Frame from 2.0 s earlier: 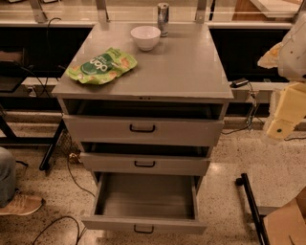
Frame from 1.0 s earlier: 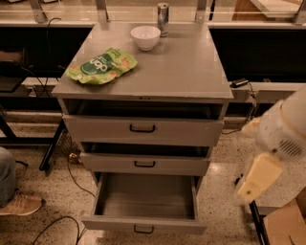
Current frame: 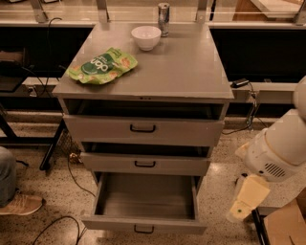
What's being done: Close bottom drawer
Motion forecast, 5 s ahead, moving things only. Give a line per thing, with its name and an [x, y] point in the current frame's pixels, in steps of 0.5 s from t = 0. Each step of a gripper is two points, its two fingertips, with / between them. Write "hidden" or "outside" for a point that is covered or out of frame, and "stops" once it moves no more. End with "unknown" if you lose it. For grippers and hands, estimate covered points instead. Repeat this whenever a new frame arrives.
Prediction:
robot gripper with yellow fingers: [233, 221]/[229, 216] [222, 232]/[219, 227] [216, 238]/[213, 233] [213, 240]/[210, 235] [212, 243]/[209, 237] [212, 243]/[209, 241] [209, 243]/[207, 243] [209, 243]/[206, 243] [206, 243]/[203, 243] stops

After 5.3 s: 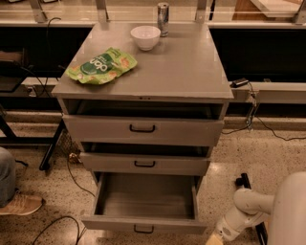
grey drawer with black handle: [144, 203] [144, 203] [144, 203] [144, 203] [144, 202] [144, 202] [145, 200] [145, 196] [145, 192] [146, 188] [146, 184]
robot gripper with yellow fingers: [203, 243]/[200, 243] [197, 243]/[195, 243] [191, 243]/[189, 243] [186, 243]/[184, 243] [182, 241]/[180, 237] [182, 241]/[180, 237] [180, 238]/[178, 234] [178, 233]/[176, 229] [175, 227]/[173, 223] [170, 217]/[169, 213] [163, 208]/[163, 204]

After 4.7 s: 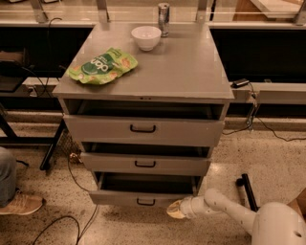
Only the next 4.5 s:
grey drawer with black handle: [146, 186] [146, 183] [146, 180] [147, 179] stops
robot gripper with yellow fingers: [168, 214]/[167, 210] [161, 205]/[161, 201] [155, 194]/[155, 190] [155, 194]/[154, 191] [161, 196]/[160, 192] [168, 196]/[168, 193] [173, 195]/[174, 192] [174, 195]/[175, 191] stops

